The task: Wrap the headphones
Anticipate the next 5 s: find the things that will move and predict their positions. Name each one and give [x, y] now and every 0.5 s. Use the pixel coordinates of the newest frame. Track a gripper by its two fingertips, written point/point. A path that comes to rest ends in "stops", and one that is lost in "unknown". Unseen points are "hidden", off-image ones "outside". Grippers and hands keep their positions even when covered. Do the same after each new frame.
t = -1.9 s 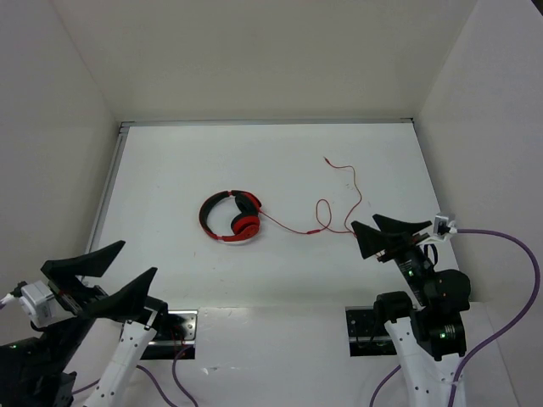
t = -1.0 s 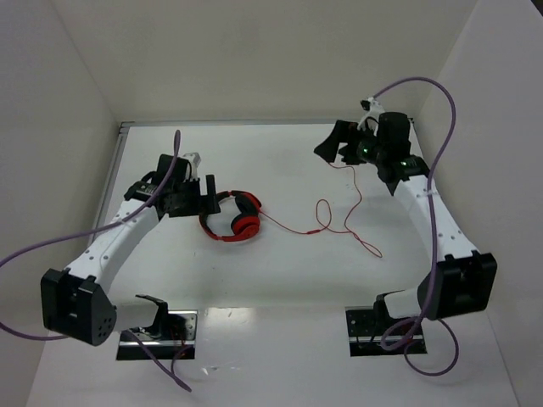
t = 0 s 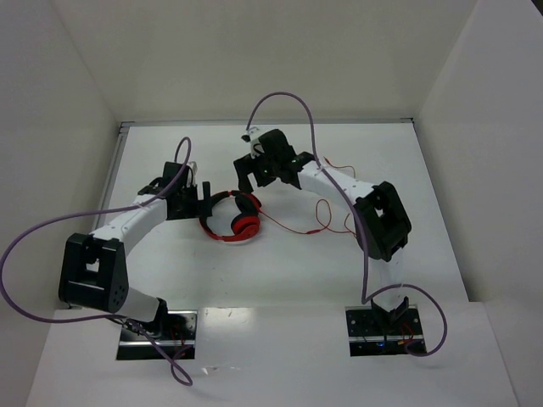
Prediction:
red and black headphones: [231, 216] [231, 216] [231, 216] [231, 217] [234, 217] [234, 216] [232, 215] [231, 212] [236, 195] [254, 175] [257, 172]
robot's left gripper: [185, 216]/[211, 214] [191, 215]/[216, 213] [191, 213]/[216, 212] [192, 209]/[218, 209] [189, 208]/[215, 210] [189, 211]/[214, 216] [191, 213]/[209, 217] [202, 214]/[204, 214] [203, 201]/[205, 201] [226, 177]/[228, 177] [249, 188]/[250, 188]
robot's right gripper: [239, 188]/[259, 175] [235, 198]/[254, 185] [239, 208]/[257, 194] [241, 206]/[249, 200] [248, 208]/[256, 203] [248, 206]/[257, 202] [247, 206]/[256, 202] [245, 206]/[256, 201] [244, 184]/[268, 176] [282, 177]/[309, 169] [292, 190]/[314, 181]

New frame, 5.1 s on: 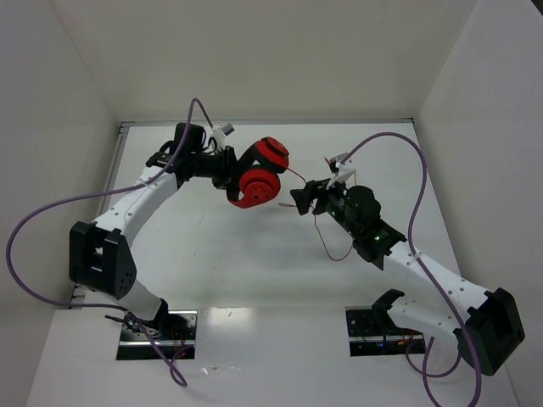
red and black headphones: [257, 172] [253, 153] [244, 137] [233, 128] [229, 131] [226, 131] [221, 127] [216, 122] [215, 134] [213, 173] [220, 207]
thin red headphone cable: [325, 209] [319, 202] [314, 193] [305, 178] [299, 175] [297, 178] [296, 178] [295, 176] [297, 171] [293, 173] [288, 176]
robot's left gripper: [253, 187]/[254, 187] [258, 174]/[259, 173] [254, 159]/[255, 157] [250, 153]/[250, 151] [243, 164]/[244, 162] [241, 164]/[241, 162] [243, 151]/[243, 149] [244, 153]/[244, 151] [243, 158]/[243, 157] [237, 199]/[238, 197] [234, 234]/[235, 233]
robot's right gripper: [291, 190]/[312, 182] [282, 196]/[303, 188] [274, 202]/[295, 195] [273, 193]/[293, 185] [280, 190]/[302, 176] [270, 198]/[289, 181] [254, 188]/[264, 178] [245, 175]/[246, 175] [249, 159]/[249, 159] [240, 144]/[240, 144] [230, 141]/[230, 141]

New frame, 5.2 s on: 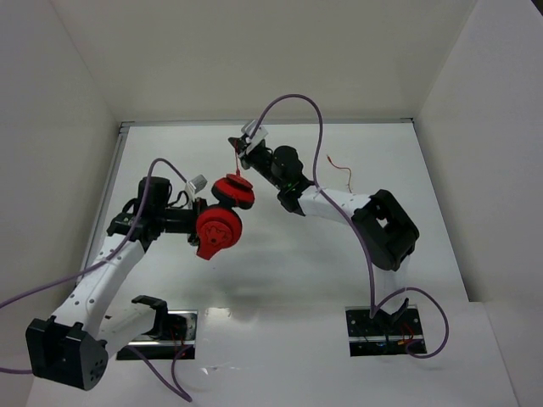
red and black headphones: [222, 216] [245, 231] [228, 219] [223, 195] [227, 167] [234, 139] [229, 110] [225, 104] [216, 106] [204, 112] [207, 133]
thin red headphone cable: [287, 177] [290, 181] [287, 180] [285, 179] [283, 179] [277, 180] [264, 180] [261, 176] [254, 171] [253, 168] [264, 172]
robot's left gripper: [233, 241]/[234, 240] [217, 229]/[219, 230] [187, 213]/[189, 214] [183, 197]/[185, 197] [184, 168]/[187, 168] [198, 146]/[201, 145] [201, 124]/[204, 123] [197, 113]/[199, 111] [189, 116]/[191, 114] [189, 117]/[191, 116] [187, 145]/[189, 143]
robot's right gripper: [229, 138]/[229, 138] [234, 145]/[234, 145] [251, 143]/[251, 143] [238, 159]/[238, 159] [230, 179]/[230, 179] [230, 189]/[230, 189] [237, 199]/[237, 198] [245, 200]/[245, 200] [248, 205]/[249, 205] [262, 199]/[262, 199] [284, 178]/[284, 178]

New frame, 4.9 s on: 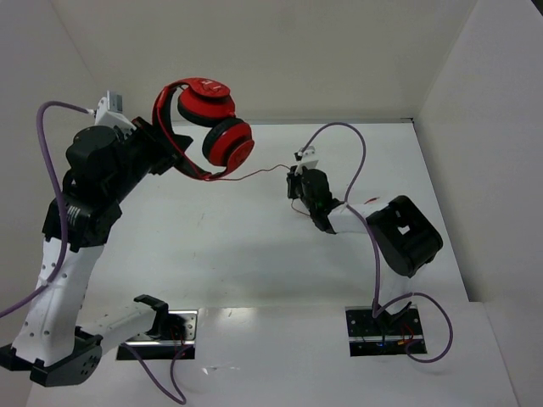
red and black headphones: [204, 129] [215, 143] [229, 177] [233, 203] [236, 215] [239, 216] [244, 217] [244, 210] [232, 180] [232, 119] [227, 97]
thin red headphone cable: [263, 170] [267, 175] [268, 174] [266, 172] [264, 171] [263, 170] [265, 170] [264, 170] [249, 171] [231, 153] [233, 149]
robot's left gripper: [189, 138]/[191, 137] [203, 152]/[205, 151] [217, 185]/[219, 184] [213, 209]/[215, 209] [204, 216]/[207, 217] [207, 209]/[210, 210] [220, 208]/[222, 210] [208, 205]/[210, 206] [194, 181]/[197, 180] [202, 133]/[204, 132] [205, 115]/[207, 114]
robot's right gripper: [286, 178]/[286, 178] [285, 175]/[285, 175] [291, 152]/[291, 152] [291, 116]/[291, 116] [285, 97]/[285, 97] [282, 98]/[282, 98] [284, 101]/[284, 101] [281, 95]/[281, 95] [256, 147]/[256, 147] [229, 206]/[229, 206] [249, 209]/[249, 209]

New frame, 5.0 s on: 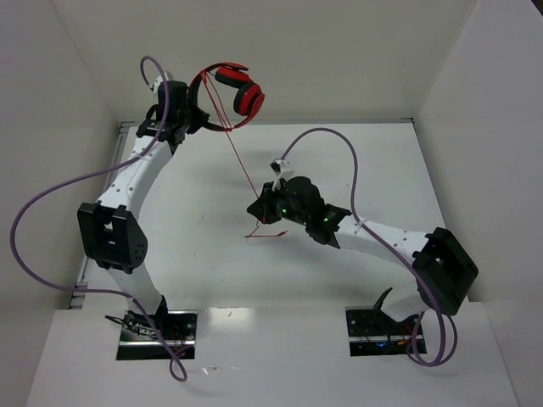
red and black headphones: [227, 97] [225, 91] [216, 93] [202, 84] [213, 100] [225, 171] [242, 187] [243, 189] [239, 170] [243, 150] [234, 143]
thin red headphone cable: [232, 149] [238, 142] [230, 142] [218, 135] [222, 136] [233, 165] [246, 169] [248, 170] [244, 165] [241, 154] [230, 153]
robot's left gripper: [205, 116]/[207, 114] [202, 106]/[204, 104] [197, 109]/[199, 107] [187, 99]/[189, 97] [197, 111]/[199, 109] [206, 178]/[209, 178] [218, 189]/[220, 190] [204, 184]/[207, 185] [197, 167]/[200, 167] [203, 150]/[205, 149] [200, 147]/[203, 145]
robot's right gripper: [247, 209]/[247, 209] [277, 186]/[277, 186] [260, 178]/[260, 178] [254, 184]/[254, 184] [265, 157]/[265, 157] [263, 131]/[263, 131] [254, 120]/[254, 120] [261, 124]/[261, 124] [255, 135]/[255, 135] [229, 150]/[229, 150] [226, 156]/[226, 156]

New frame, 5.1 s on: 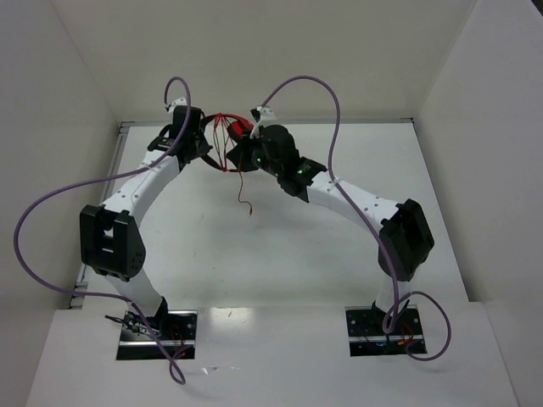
red and black headphones: [233, 142] [231, 136] [229, 129] [229, 124] [229, 113] [227, 100] [224, 98] [229, 100] [227, 103] [229, 129] [232, 165]
thin red headphone cable: [228, 153] [224, 148] [222, 144] [222, 143] [223, 135] [223, 124] [223, 122] [226, 124] [225, 124] [224, 143] [227, 170]
robot's left gripper: [200, 147]/[203, 145] [203, 142]/[207, 140] [196, 138]/[199, 136] [206, 140]/[209, 137] [209, 133]/[212, 130] [211, 120]/[214, 117] [204, 117]/[206, 114] [217, 118]/[220, 116] [213, 116]/[215, 113] [216, 144]/[218, 143] [216, 186]/[219, 185]
robot's right gripper: [226, 156]/[226, 156] [218, 155]/[218, 155] [209, 168]/[209, 168] [222, 172]/[222, 172] [231, 184]/[231, 184] [238, 196]/[238, 196] [256, 189]/[256, 189] [258, 195]/[258, 195] [252, 191]/[252, 191] [266, 181]/[266, 181] [268, 178]/[268, 178]

